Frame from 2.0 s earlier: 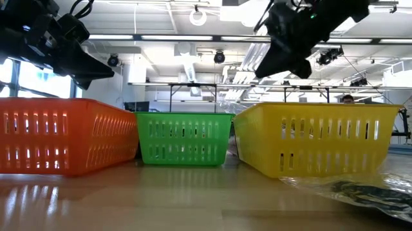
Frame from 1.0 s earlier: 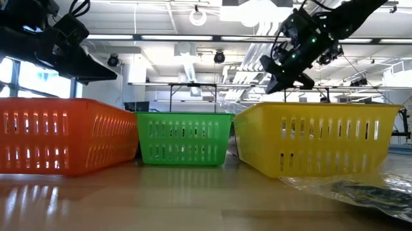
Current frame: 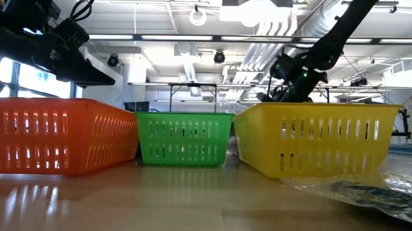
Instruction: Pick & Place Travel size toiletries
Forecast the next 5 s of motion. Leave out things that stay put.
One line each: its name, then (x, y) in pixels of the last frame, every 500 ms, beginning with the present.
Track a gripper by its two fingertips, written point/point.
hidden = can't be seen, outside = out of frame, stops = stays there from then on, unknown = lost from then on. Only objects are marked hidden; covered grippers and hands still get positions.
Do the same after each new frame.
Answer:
small toiletry bottle in clear bag: hidden hidden hidden hidden (257, 96) (247, 74) (236, 56) (228, 83) hidden hidden hidden
robot's right gripper: (261, 130)/(276, 138) (261, 139)/(274, 145) (268, 143)/(273, 145) (269, 139)/(269, 139) (264, 94)/(264, 94) (253, 62)/(253, 62) (243, 41)/(243, 41) (235, 25)/(235, 26) (229, 31)/(229, 32) (255, 81)/(255, 81) (259, 86)/(265, 92)

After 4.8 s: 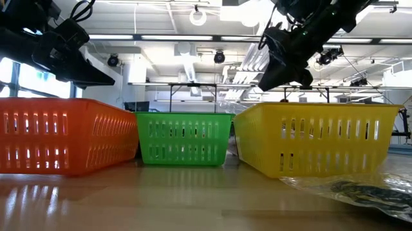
white vanity pack: hidden hidden hidden hidden (257, 105) (250, 76) (245, 56) (245, 56) (242, 55) (228, 52) (209, 49)
robot's left gripper: (113, 82)/(112, 81) (113, 82)/(112, 81) (113, 82)/(112, 81) (113, 83)/(112, 81) (113, 82)/(112, 81) (113, 82)/(112, 81) (118, 70)/(117, 69) (119, 73)/(117, 70) (120, 73)/(116, 66) (128, 55)/(123, 44) (142, 59)/(140, 47)
robot's right gripper: (260, 87)/(262, 89) (260, 92)/(270, 101) (255, 116)/(265, 122) (258, 117)/(262, 120) (259, 113)/(259, 113) (253, 66)/(253, 66) (249, 48)/(249, 49) (249, 49)/(249, 49) (249, 49)/(249, 49) (233, 45)/(234, 45) (214, 41)/(214, 41)

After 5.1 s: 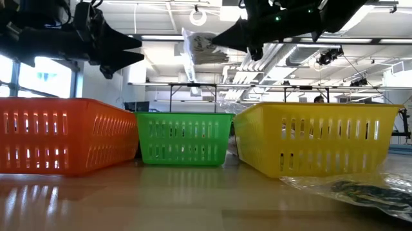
white vanity pack: (207, 48) (206, 48) (209, 53) (206, 65) (204, 69) (204, 68) (204, 69) (203, 69) (190, 57) (127, 44) (108, 58)
robot's left gripper: (145, 56)/(143, 44) (164, 58)/(164, 46) (188, 58)/(190, 47) (196, 60)/(198, 48) (195, 61)/(197, 53) (196, 60)/(196, 58) (195, 62)/(196, 61) (195, 60)/(196, 58) (180, 46)/(180, 45) (131, 31)/(131, 28) (94, 43)/(94, 41)
robot's right gripper: (214, 41)/(214, 41) (214, 41)/(214, 41) (215, 46)/(215, 46) (212, 58)/(213, 58) (210, 61)/(210, 61) (210, 60)/(210, 60) (210, 58)/(212, 60) (222, 54)/(228, 62) (240, 46)/(245, 53) stops

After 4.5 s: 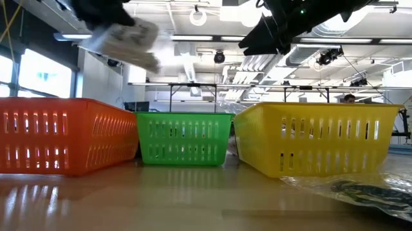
white vanity pack: (127, 44) (108, 58) (90, 72) (79, 85) (78, 100) (66, 124) stops
robot's left gripper: (131, 31)/(131, 28) (94, 43)/(94, 41) (89, 61)/(87, 56) (85, 77)/(80, 66) (92, 81)/(76, 59) (73, 68)/(48, 37) (121, 77)/(110, 62) (129, 68)/(126, 66) (133, 69)/(133, 69) (119, 64)/(119, 64) (115, 65)/(115, 65)

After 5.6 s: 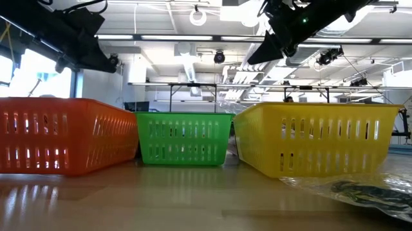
robot's left gripper: (116, 69)/(116, 69) (113, 72)/(113, 72) (111, 75)/(111, 75) (121, 76)/(121, 76) (112, 86)/(112, 86) (108, 93)/(108, 93) (103, 94)/(114, 95) (100, 95)/(117, 96) (84, 111)/(105, 111) (89, 121)/(109, 119) (85, 129)/(105, 127)
robot's right gripper: (249, 63)/(251, 63) (273, 58)/(273, 58) (288, 43)/(288, 44) (292, 49)/(292, 50) (292, 50)/(292, 50) (292, 52)/(292, 52) (293, 56)/(293, 56) stops

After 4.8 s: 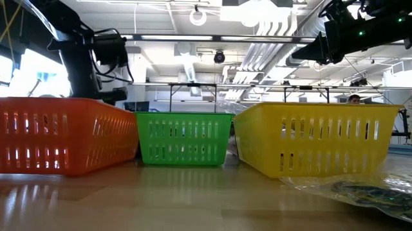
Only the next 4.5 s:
toothbrush in clear wrapper: hidden hidden hidden hidden hidden hidden hidden hidden (147, 81) (163, 69)
robot's left gripper: (87, 126)/(107, 124) (81, 134)/(102, 133) (85, 138)/(105, 137) (93, 137)/(100, 137) (100, 134)/(101, 134) (112, 114)/(113, 114) (136, 90)/(137, 90) (143, 86)/(144, 85) (151, 77)/(152, 76) (163, 70)/(164, 69)
robot's right gripper: (293, 56)/(293, 56) (293, 56)/(293, 56) (293, 56)/(293, 56) (293, 56)/(293, 56) (293, 57)/(293, 57) (293, 58)/(293, 58) (293, 58)/(293, 58) (292, 53)/(292, 53) (283, 66)/(283, 66) (270, 59)/(270, 59)

